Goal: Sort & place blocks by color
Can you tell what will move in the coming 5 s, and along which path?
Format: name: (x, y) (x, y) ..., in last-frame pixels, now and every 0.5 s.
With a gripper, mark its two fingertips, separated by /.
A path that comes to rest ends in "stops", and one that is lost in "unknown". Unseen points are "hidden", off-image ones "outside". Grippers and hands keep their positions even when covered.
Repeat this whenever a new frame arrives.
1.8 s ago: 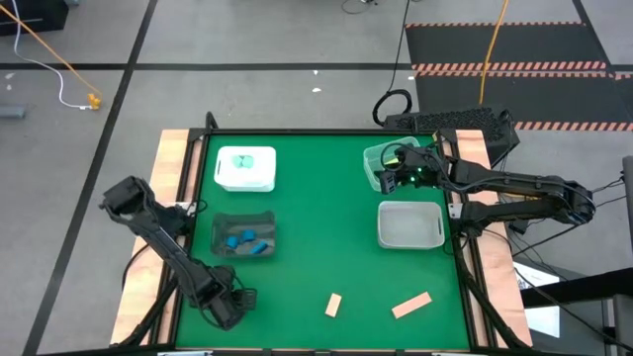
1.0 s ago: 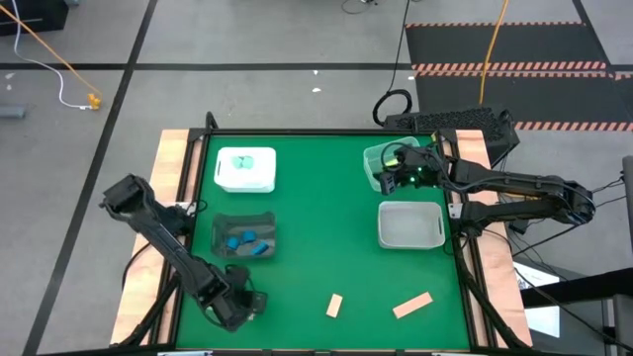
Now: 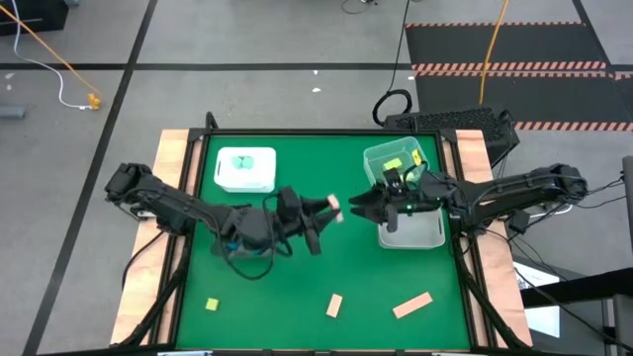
short pink block: (335, 208) (333, 186) (339, 182) (343, 183) (346, 179) (378, 190) (405, 227) hidden (407, 230) hidden hidden
robot's left gripper: (335, 200)/(339, 208) (331, 178)/(336, 183) (337, 175)/(342, 177) (341, 177)/(346, 180) (340, 175)/(346, 178) (332, 178)/(348, 188) (290, 255)/(302, 264) (229, 282)/(243, 292) (205, 303)/(220, 310) (203, 304)/(218, 312) (203, 299)/(217, 307)
robot's right gripper: (352, 211)/(350, 202) (347, 204)/(352, 187) (341, 194)/(350, 178) (341, 188)/(346, 178) (346, 181)/(348, 178) (377, 180)/(379, 178) (403, 232)/(404, 230) (413, 238)/(417, 233) (410, 241)/(418, 230) (402, 241)/(409, 230) (396, 242)/(402, 232)

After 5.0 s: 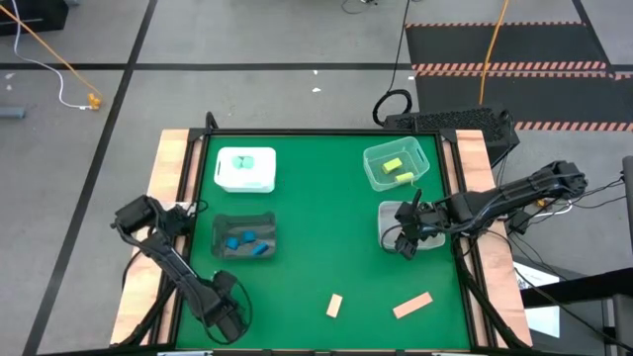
small yellow block: hidden hidden hidden (301, 262) (322, 229) (333, 215) (333, 224) (332, 230) (335, 227) (346, 214) (379, 175)
robot's left gripper: (203, 299)/(217, 307) (210, 305)/(217, 310) (231, 296)/(238, 300) (298, 264)/(303, 267) (333, 218)/(335, 220) (335, 216)/(337, 217) (333, 228)/(336, 228) (332, 235)/(335, 235) (331, 235)/(336, 234) (328, 233)/(335, 233) (316, 244)/(325, 247)
robot's right gripper: (396, 242)/(402, 232) (395, 243)/(402, 232) (390, 243)/(397, 233) (361, 236)/(362, 224) (350, 226)/(350, 209) (342, 226)/(343, 205) (333, 233)/(333, 212) (331, 239)/(330, 226) (331, 237)/(330, 228) (344, 219)/(345, 212) (378, 179)/(383, 174)

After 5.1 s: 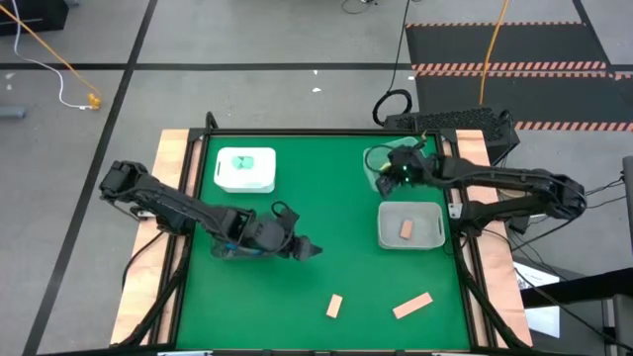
small yellow block: (386, 167) hidden hidden (381, 180) stops
short pink block: (333, 306) (333, 306) (333, 306) (333, 306) (333, 306) (333, 306) (333, 306) (333, 306) (336, 302) (341, 256) (371, 214)
robot's left gripper: (313, 246)/(322, 250) (311, 255)/(318, 266) (321, 275)/(324, 291) (320, 292)/(321, 309) (314, 301)/(316, 317) (300, 321)/(301, 337) (282, 345)/outside (282, 342)/outside (285, 337)/(286, 351) (295, 315)/(298, 329) (315, 274)/(322, 286)
robot's right gripper: (380, 174)/(385, 170) (383, 163)/(393, 158) (372, 189)/(380, 181) (368, 247)/(366, 232) (348, 273)/(343, 253) (341, 301)/(334, 284) (339, 314)/(328, 298) (339, 308)/(329, 294) (342, 303)/(338, 296) (346, 259)/(344, 250) (372, 218)/(376, 211)

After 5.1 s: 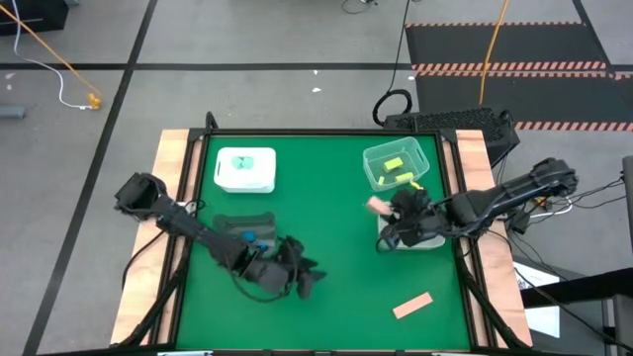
short pink block: (379, 206) (405, 218) (402, 222) stops
robot's left gripper: (319, 265)/(326, 276) (325, 243)/(334, 251) (324, 243)/(333, 251) (324, 243)/(333, 251) (323, 252)/(331, 261) (321, 257)/(329, 267) stops
robot's right gripper: (381, 214)/(386, 209) (410, 226)/(416, 222) (410, 232)/(418, 223) (401, 253)/(406, 244) (403, 307)/(399, 293) (405, 316)/(399, 302) (404, 314)/(398, 300) (407, 317)/(401, 308) (408, 322)/(402, 310) (408, 314)/(404, 303) (403, 315)/(399, 307)

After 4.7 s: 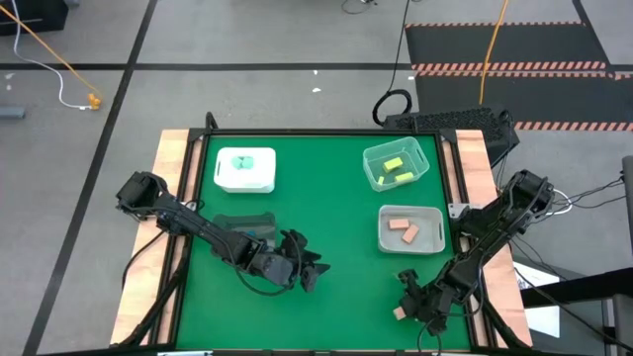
long pink block: (412, 307) (404, 300) (399, 252) (396, 228) (393, 214) (390, 199) (383, 189) (369, 193) (378, 234) (403, 245) (408, 243)
robot's left gripper: (322, 257)/(330, 267) (331, 259)/(337, 267) (342, 244)/(346, 254) (346, 222)/(349, 238) (343, 190)/(348, 205) (306, 145)/(316, 159) (257, 144)/(266, 157) (244, 146)/(252, 160) (240, 151)/(249, 164) (245, 148)/(253, 161) (241, 140)/(249, 152)
robot's right gripper: (407, 313)/(404, 306) (402, 314)/(398, 306) (388, 251)/(388, 242) (384, 216)/(387, 207) (400, 180)/(408, 174) (379, 191)/(384, 185) (372, 185)/(377, 179) (363, 179)/(368, 174) (368, 233)/(369, 229) (391, 244)/(394, 241) (404, 244)/(409, 237)

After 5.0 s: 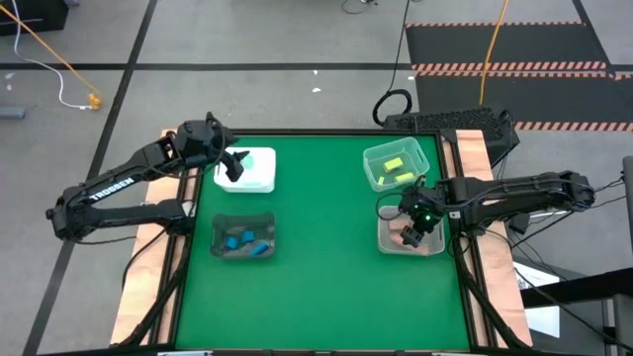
robot's left gripper: (241, 140)/(249, 152) (238, 137)/(247, 148) (236, 115)/(247, 126) (225, 105)/(238, 113) (214, 100)/(227, 105) (219, 107)/(231, 110) (242, 126)/(249, 132) (252, 151)/(256, 160) (258, 178)/(258, 187) (260, 185)/(259, 194) (261, 187)/(259, 196)
robot's right gripper: (404, 244)/(409, 237) (385, 236)/(386, 227) (377, 199)/(379, 190) (375, 154)/(380, 147) (377, 129)/(382, 124) (376, 126)/(381, 124) (375, 133)/(378, 128) (374, 139)/(377, 130) (373, 159)/(376, 150) (383, 171)/(387, 161) (385, 180)/(389, 170)

